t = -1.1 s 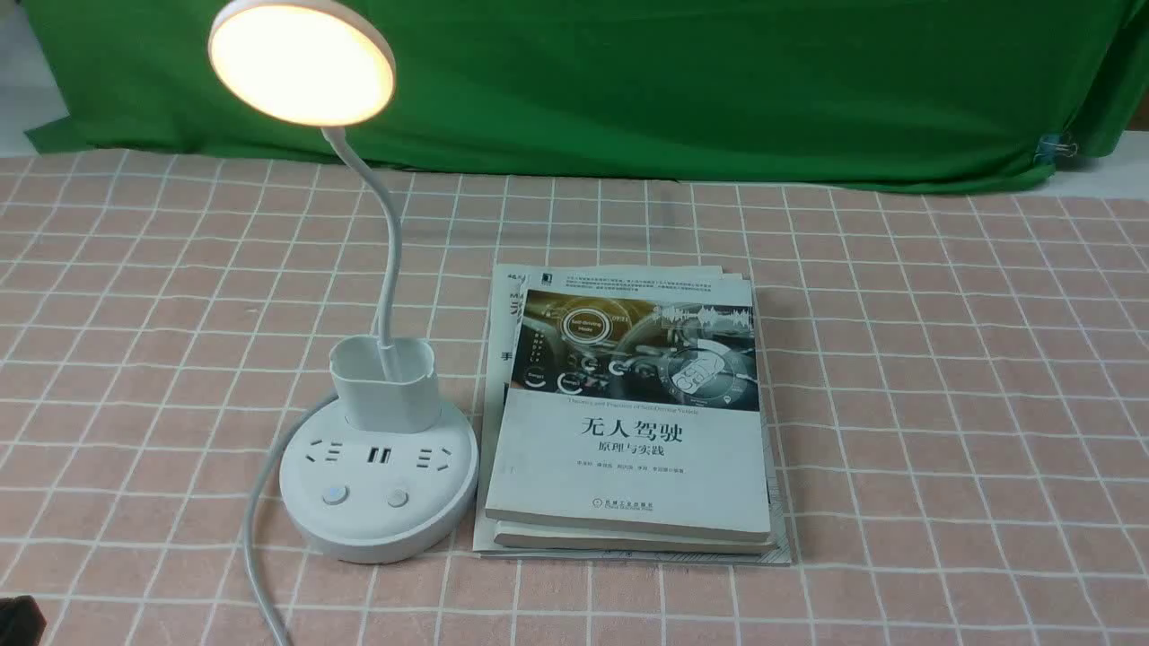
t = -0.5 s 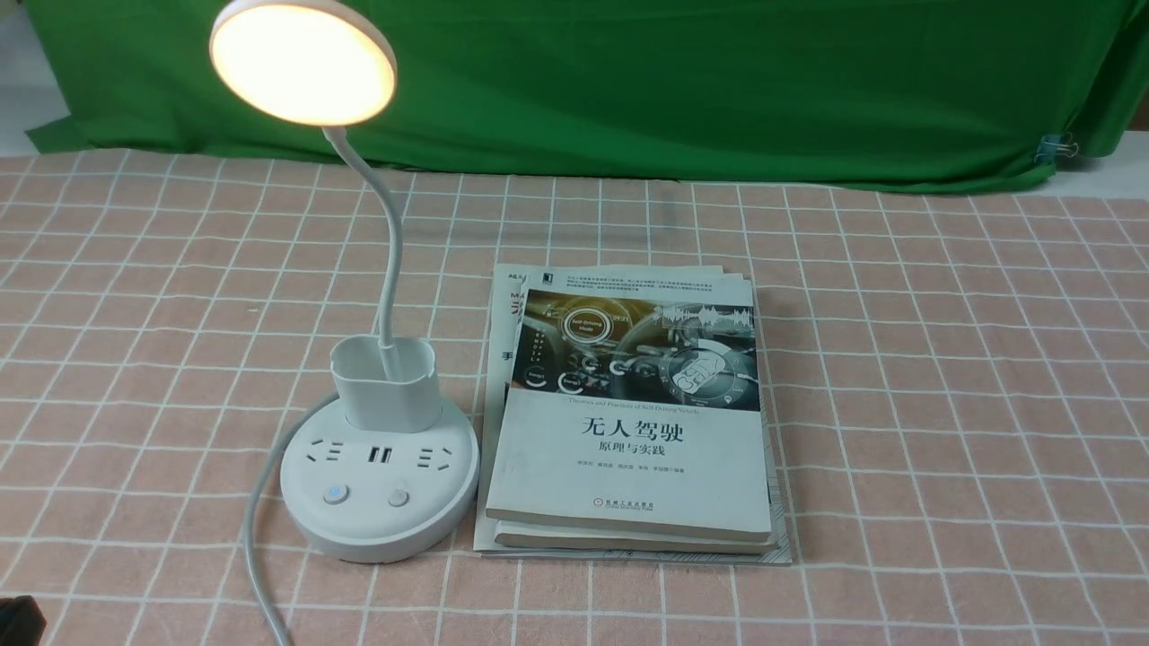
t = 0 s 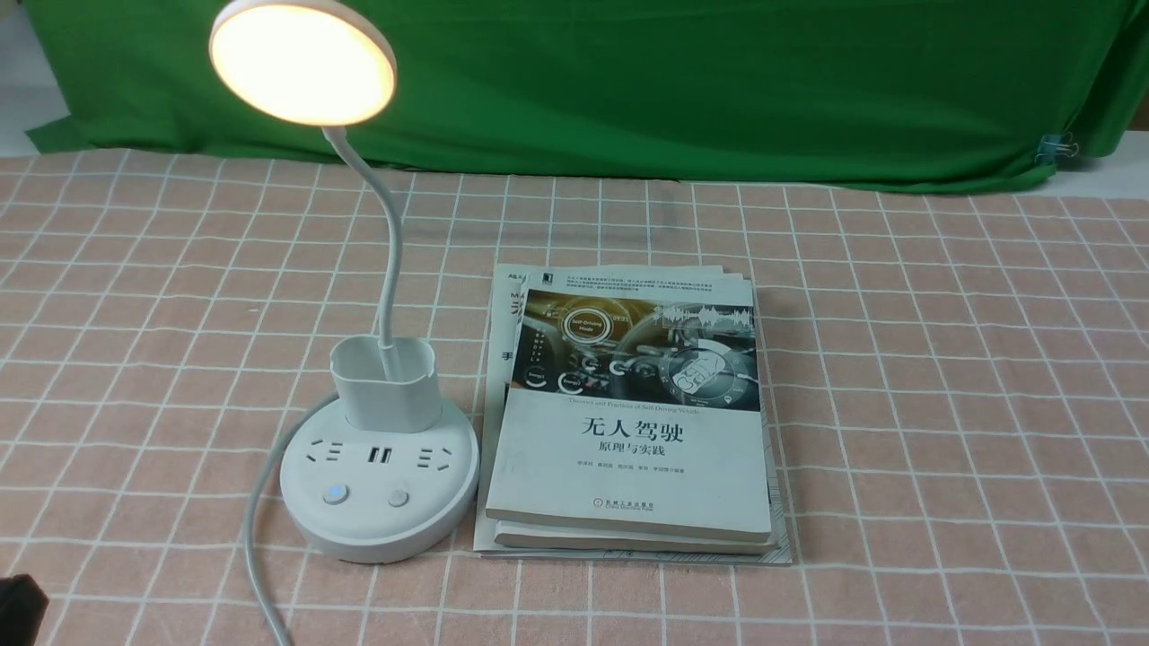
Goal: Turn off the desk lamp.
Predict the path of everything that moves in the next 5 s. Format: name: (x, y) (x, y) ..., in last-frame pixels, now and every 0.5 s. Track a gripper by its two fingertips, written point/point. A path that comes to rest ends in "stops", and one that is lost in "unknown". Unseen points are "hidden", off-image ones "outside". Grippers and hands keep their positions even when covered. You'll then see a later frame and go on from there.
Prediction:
robot's left gripper: outside outside (152, 474)/(152, 474) (374, 532)/(375, 533) (416, 465)/(417, 466) (409, 478)/(410, 479) (405, 451)/(406, 451) (395, 463)/(396, 463) (405, 472)/(405, 472) (388, 426)/(389, 427) (276, 457)/(277, 457)

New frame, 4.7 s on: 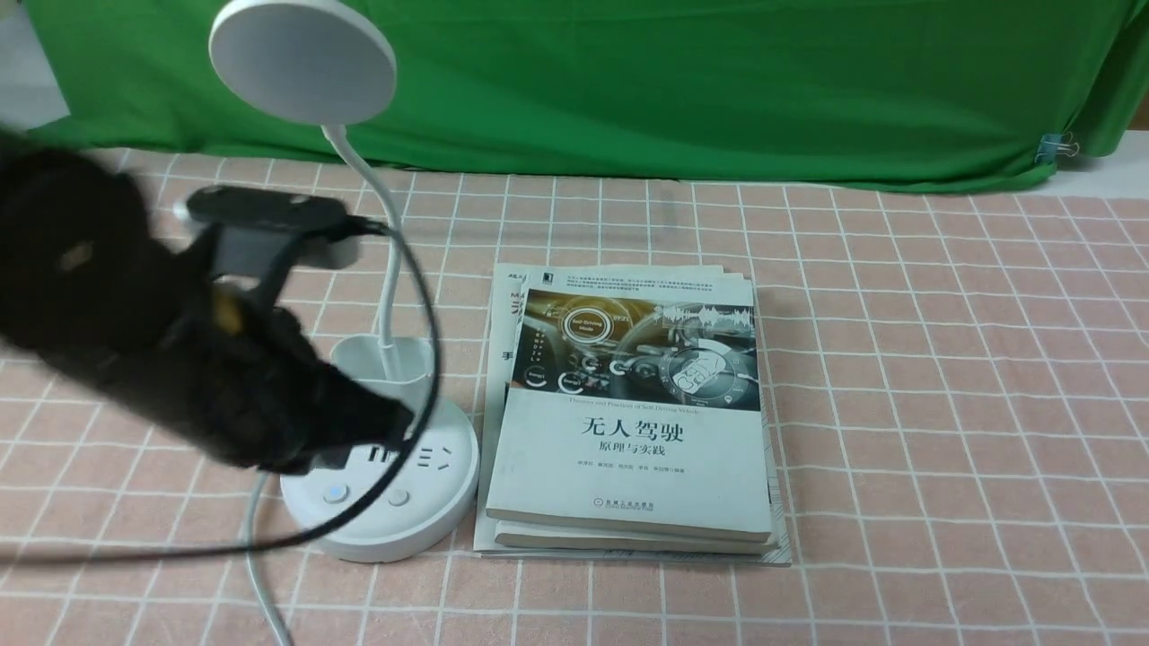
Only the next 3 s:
robot's left gripper: (344, 426)/(345, 426) (240, 523)/(240, 524) (228, 528)/(229, 528) (14, 562)/(15, 563) (21, 601)/(22, 601) stops

